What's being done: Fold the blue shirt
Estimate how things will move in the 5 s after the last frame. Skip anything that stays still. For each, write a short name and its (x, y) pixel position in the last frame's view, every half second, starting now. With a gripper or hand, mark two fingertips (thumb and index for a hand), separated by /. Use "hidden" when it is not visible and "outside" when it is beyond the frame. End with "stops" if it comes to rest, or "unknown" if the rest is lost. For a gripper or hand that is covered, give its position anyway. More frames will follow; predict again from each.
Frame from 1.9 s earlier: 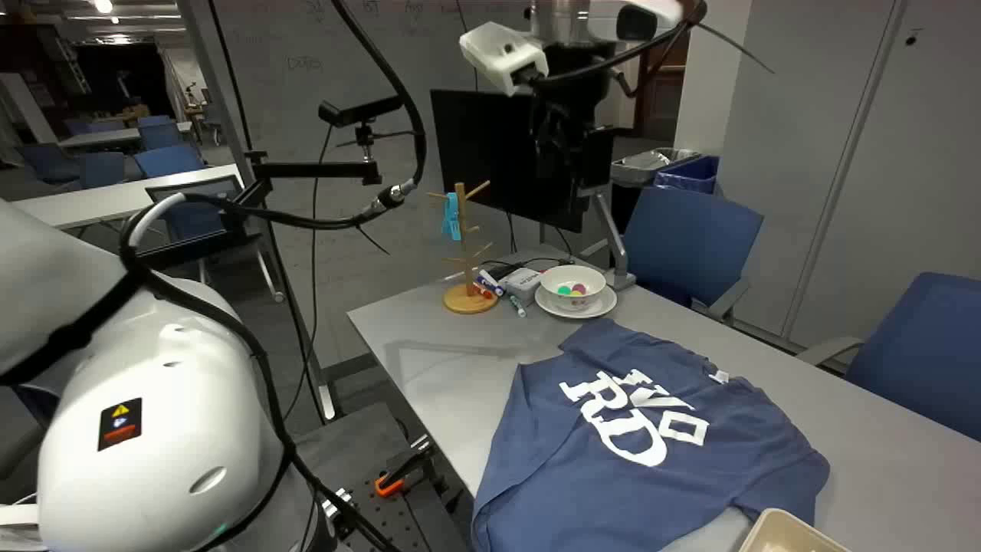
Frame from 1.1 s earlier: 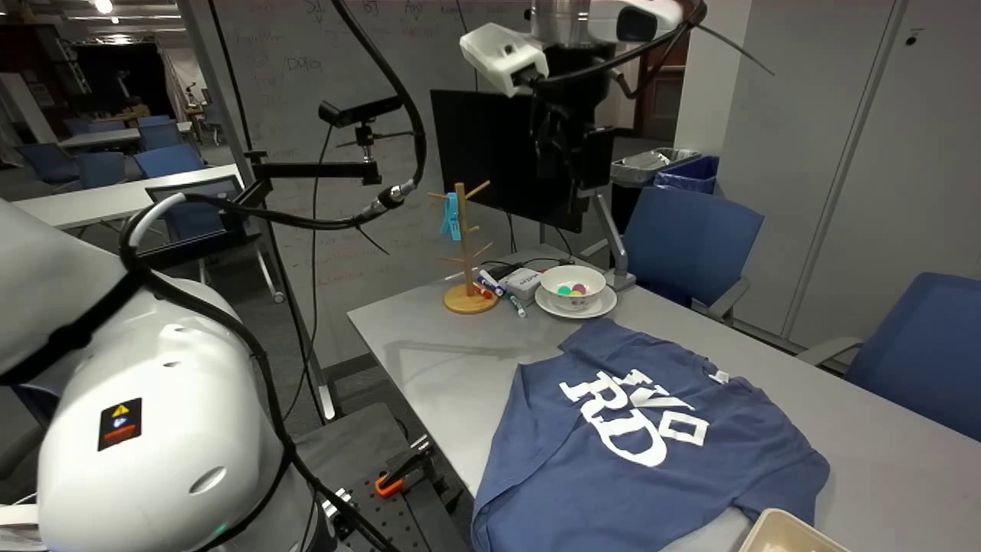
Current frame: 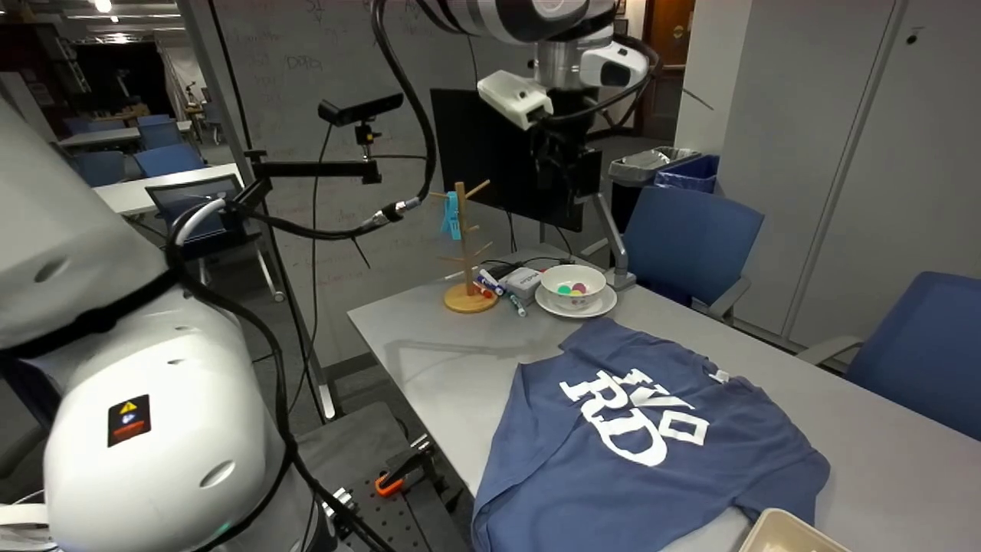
gripper: (576, 216)/(548, 191) (577, 225)/(553, 202) (584, 247)/(559, 222) (596, 321)/(569, 293) (599, 338)/(572, 309) (590, 378)/(554, 351) (585, 385)/(546, 359) (599, 398)/(556, 379) (598, 405)/(555, 392) (589, 419)/(549, 408) (584, 424)/(545, 414)

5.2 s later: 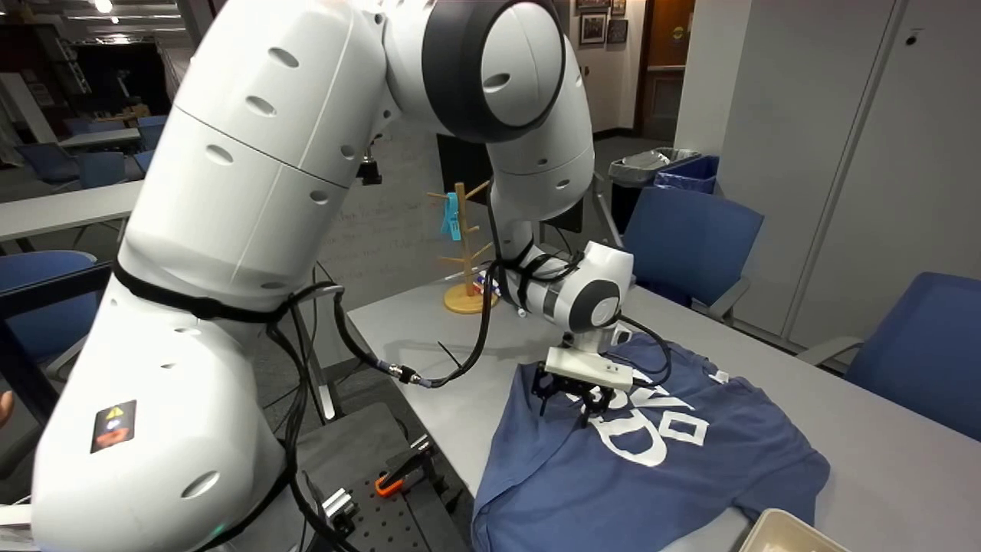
blue shirt: (638, 446) (638, 446) (638, 446) (638, 446) (638, 446) (638, 446) (642, 444) (656, 442) (683, 437) (688, 429) (690, 427)
human hand: (9, 393)/(5, 414) (8, 389)/(9, 408) (9, 386)/(6, 405) outside outside outside outside (50, 296)/(60, 330) (58, 355)/(73, 374) (55, 365)/(71, 384) (66, 336)/(80, 357)
gripper: (582, 424)/(544, 414) (573, 423)/(551, 417) (569, 421)/(555, 417) (579, 421)/(543, 412) (560, 425)/(547, 422) (558, 422)/(544, 418) (554, 402)/(553, 401) (604, 361)/(602, 361) (637, 308)/(636, 309) (654, 324)/(653, 324) (656, 317)/(649, 319)

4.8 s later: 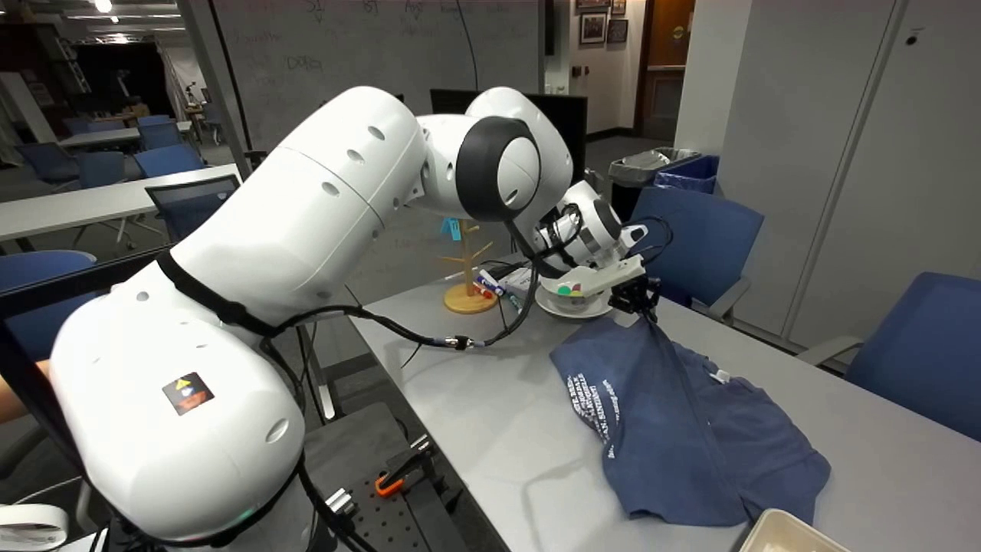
human hand: (54, 360)/(71, 379) (85, 298)/(94, 324) outside outside outside outside outside outside outside outside outside
gripper: (655, 321)/(654, 321) (655, 319)/(634, 323) (670, 332)/(629, 337) (687, 337)/(637, 339) (693, 352)/(638, 350) (711, 371)/(654, 367) (749, 431)/(684, 416) (732, 454)/(673, 436) (748, 473)/(690, 455) (741, 492)/(684, 470) (723, 495)/(675, 474)

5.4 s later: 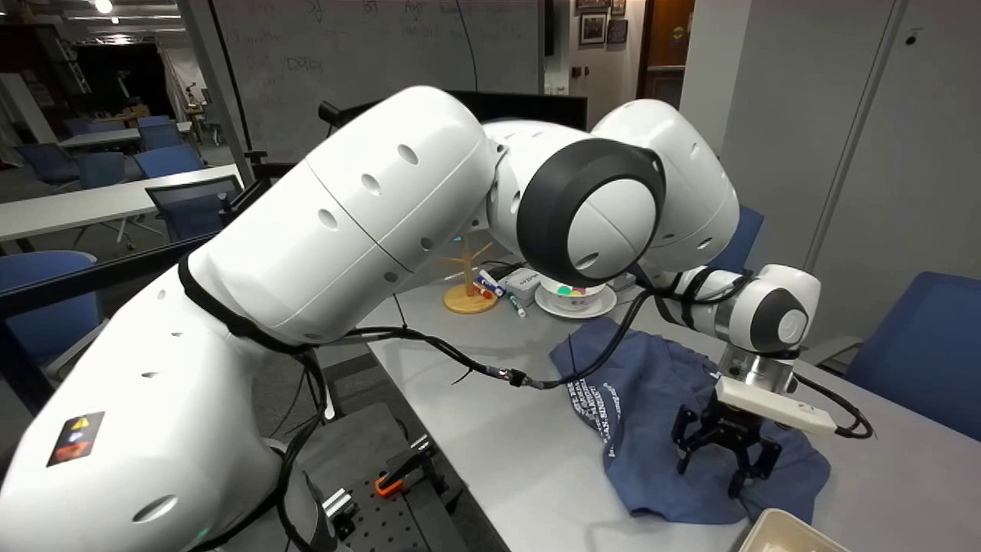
gripper: (734, 497)/(684, 476) (745, 515)/(692, 490) (741, 518)/(690, 493) (754, 523)/(702, 497) (757, 524)/(704, 497) (757, 525)/(700, 495) (722, 527)/(673, 498) (677, 517)/(664, 509) (689, 523)/(659, 505) (723, 528)/(669, 498) (736, 517)/(697, 498)

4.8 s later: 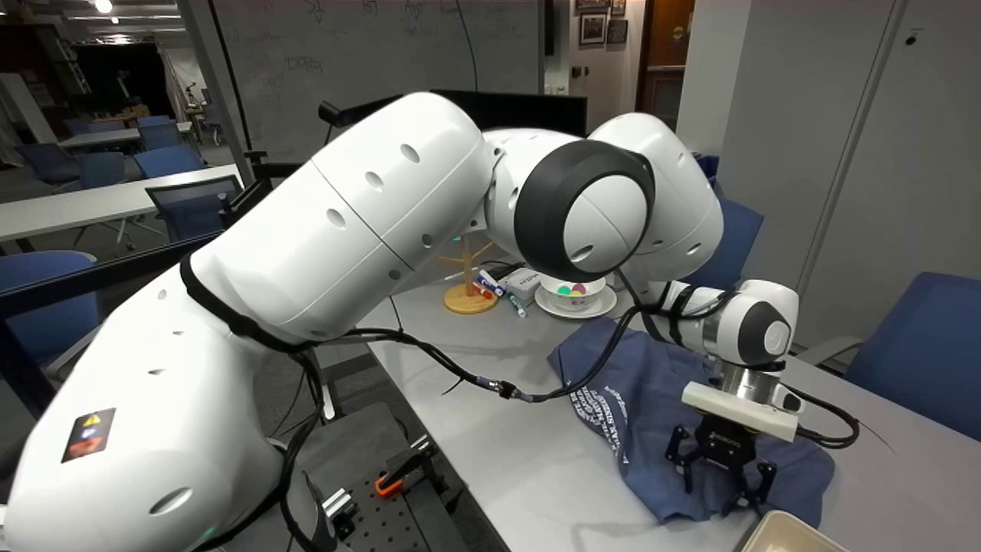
gripper: (729, 519)/(689, 499) (751, 519)/(702, 497) (753, 514)/(708, 495) (739, 516)/(701, 499) (718, 515)/(694, 504) (705, 509)/(703, 508) (762, 483)/(760, 482) (805, 424)/(803, 424) (798, 411)/(796, 410) (767, 371)/(765, 371) (787, 367)/(785, 367)

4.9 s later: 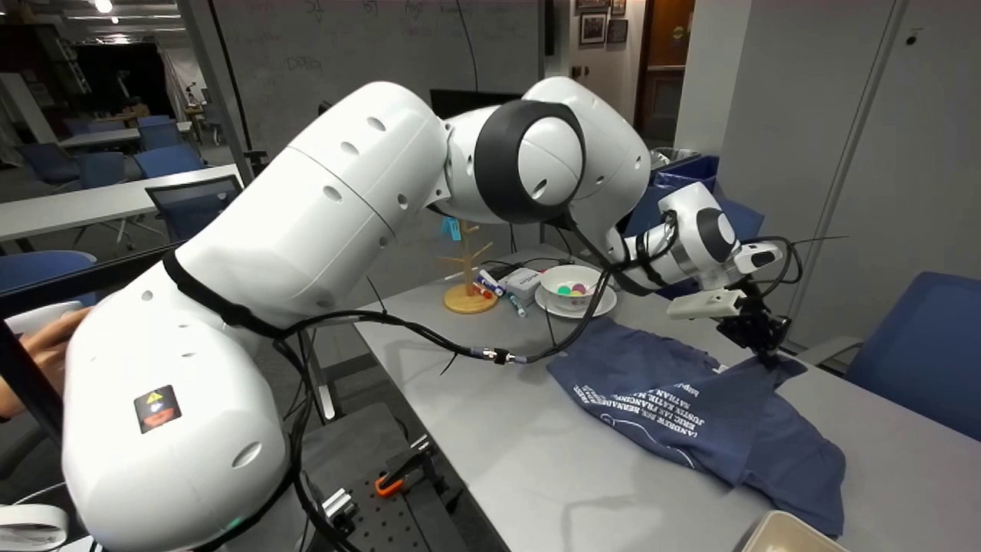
blue shirt: (705, 412) (708, 413) (707, 415) (707, 416) (707, 416) (707, 416) (707, 416) (708, 417) (710, 424) (686, 430) (662, 435)
human hand: (92, 310)/(81, 339) (70, 319)/(66, 352) (56, 337)/(66, 365) (47, 348)/(65, 373) (58, 330)/(61, 362) (66, 327)/(64, 360) (75, 359)/(64, 385) (77, 360)/(64, 388) outside outside outside
gripper: (777, 366)/(775, 366) (802, 371)/(779, 369) (755, 367)/(709, 359) (724, 394)/(675, 379) (704, 416)/(657, 397) (706, 404)/(664, 388) (717, 392)/(676, 376) (712, 413)/(678, 398) (717, 425)/(682, 408) (704, 450)/(667, 431) (674, 448)/(638, 429)

